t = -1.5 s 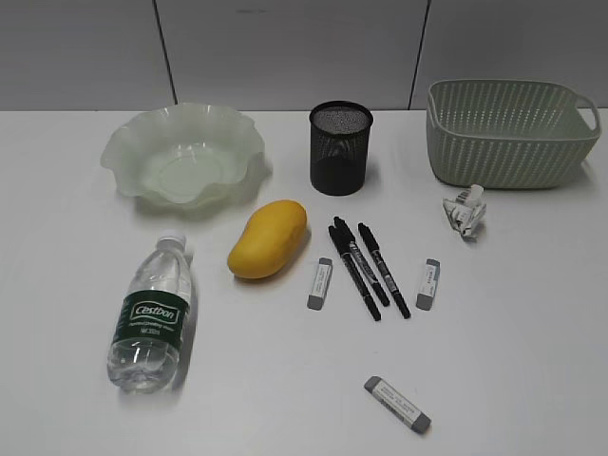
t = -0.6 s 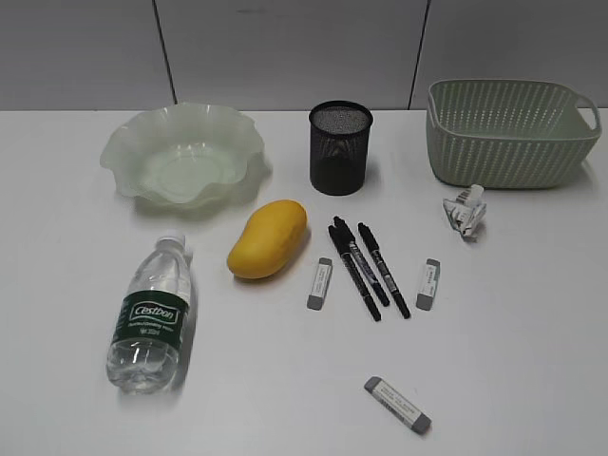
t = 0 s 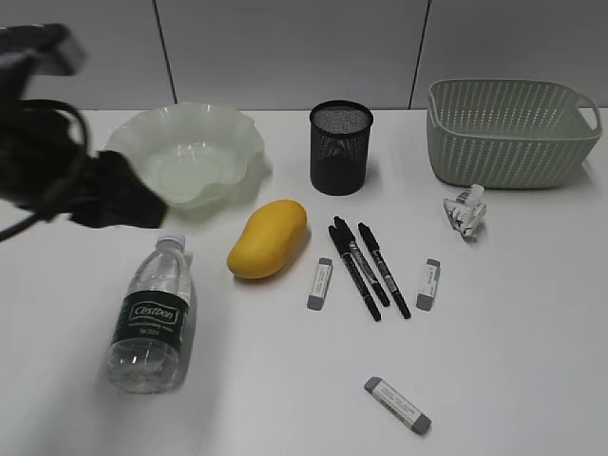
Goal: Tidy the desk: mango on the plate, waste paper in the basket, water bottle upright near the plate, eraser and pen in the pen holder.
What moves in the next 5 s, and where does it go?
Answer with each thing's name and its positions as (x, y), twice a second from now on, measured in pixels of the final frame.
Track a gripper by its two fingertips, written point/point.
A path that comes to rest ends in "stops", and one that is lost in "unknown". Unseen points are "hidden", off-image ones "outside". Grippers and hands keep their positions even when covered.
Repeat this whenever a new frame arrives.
yellow mango: (268, 238) (267, 238) (266, 237) (265, 134) (208, 136) (196, 166) stops
robot's left gripper: (108, 207)/(147, 216) (231, 229)/(275, 243) (244, 234)/(286, 247) (250, 180)/(290, 190) (169, 144)/(207, 154) (169, 119)/(215, 133) (80, 134)/(119, 142) outside stops

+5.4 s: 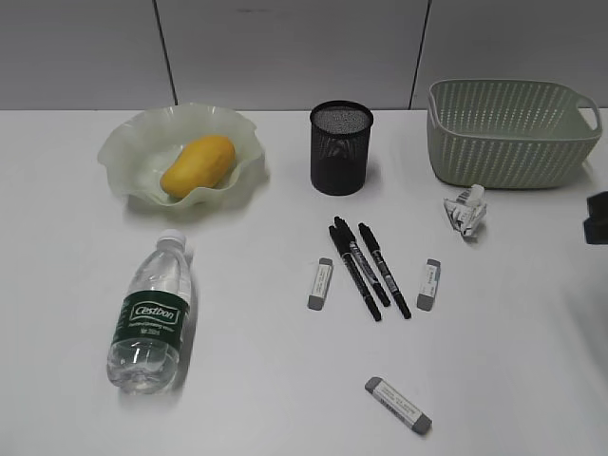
crumpled waste paper: (465, 212) (465, 212) (464, 211) (495, 155) (526, 83) (466, 148) stops
water bottle with green label: (152, 316) (152, 316) (152, 316) (152, 316) (152, 316) (152, 316) (152, 316) (152, 316) (152, 316) (152, 316) (136, 264)
robot's left gripper: outside outside outside outside outside outside outside outside (79, 257)/(128, 265) (144, 257)/(200, 260) (141, 222)/(173, 226)
robot's right gripper: (597, 230)/outside (453, 204)/(490, 208) (458, 213)/(459, 213) (485, 151)/(486, 151) (527, 83)/(542, 83) (586, 122)/outside outside stops

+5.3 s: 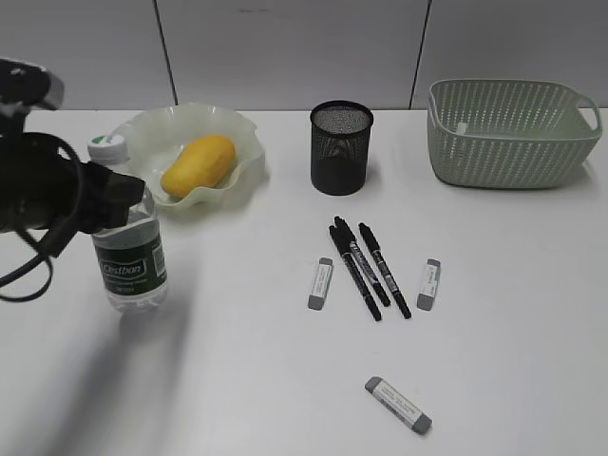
water bottle with green label: (126, 230) (119, 222) (137, 220) stops
robot's left gripper: (103, 181)/(134, 190) (108, 178)/(136, 188) (73, 135)/(121, 153) outside stops
robot's right gripper: outside outside outside outside outside outside (511, 319)/(539, 309) (383, 236)/(407, 229) (378, 231)/(401, 225) (370, 243)/(393, 238) (366, 253)/(383, 249)

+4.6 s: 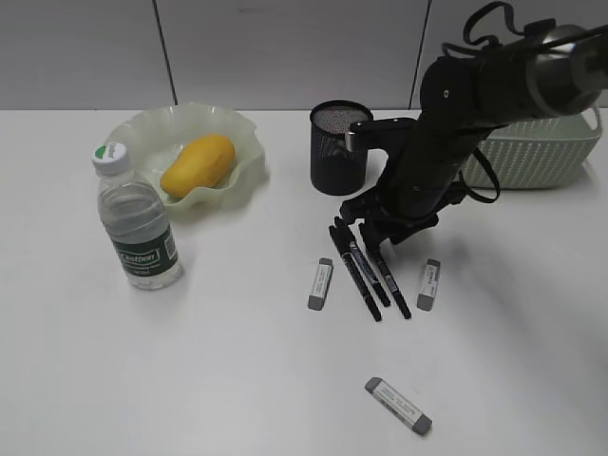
black marker pen: (384, 270) (384, 266) (388, 160) (365, 76) (338, 99) (331, 129) (331, 130) (331, 130) (331, 130) hidden hidden
robot's left gripper: outside outside outside outside outside outside outside outside (186, 186)/(210, 195) (329, 221)/(360, 227) (318, 220)/(346, 222)
robot's right gripper: (369, 243)/(392, 238) (368, 254)/(383, 250) (383, 212)/(391, 210) outside (335, 75)/(349, 72) (356, 72)/(394, 62) outside outside stops

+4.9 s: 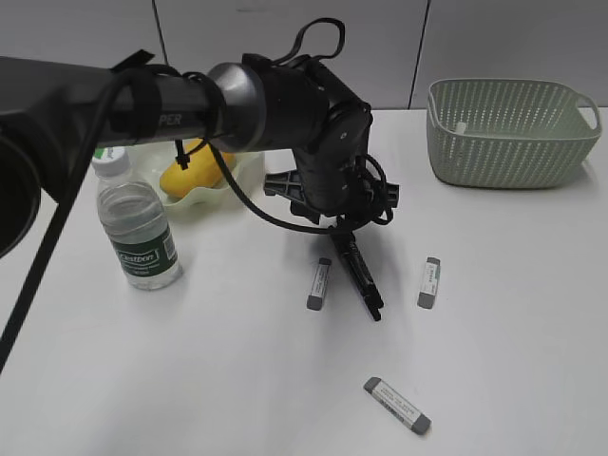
black marker pen: (354, 273) (357, 272) (349, 279) (340, 276) (362, 87) (343, 60) (349, 76) (355, 92) (337, 147) stops
robot's left gripper: (322, 217)/(351, 219) (320, 226)/(345, 227) (331, 234)/(347, 234) (338, 226)/(346, 226) (379, 19)/(388, 20) outside outside/(363, 1) outside/(367, 1) outside (216, 13)/(242, 24) outside

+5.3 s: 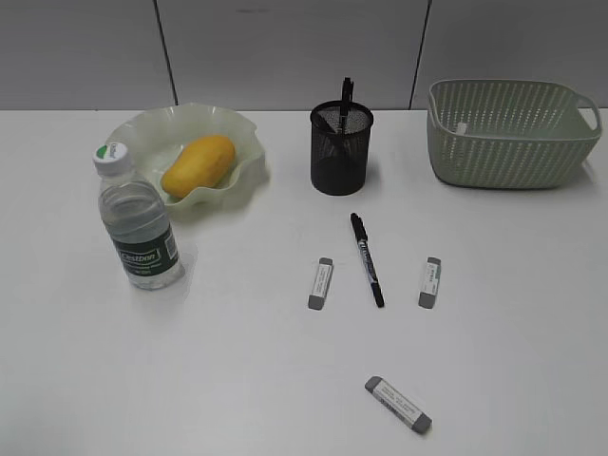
black marker pen: (366, 259) (366, 259) (366, 259) (366, 259) (366, 208) (365, 100) (354, 52) (342, 81) (338, 131) stops
robot's right gripper: outside outside (516, 203)/(549, 194) (367, 233)/(398, 228) (356, 239)/(375, 235) (365, 161)/(374, 159) (355, 22)/(365, 20) (339, 59)/(350, 56) (352, 81)/(389, 71) outside outside

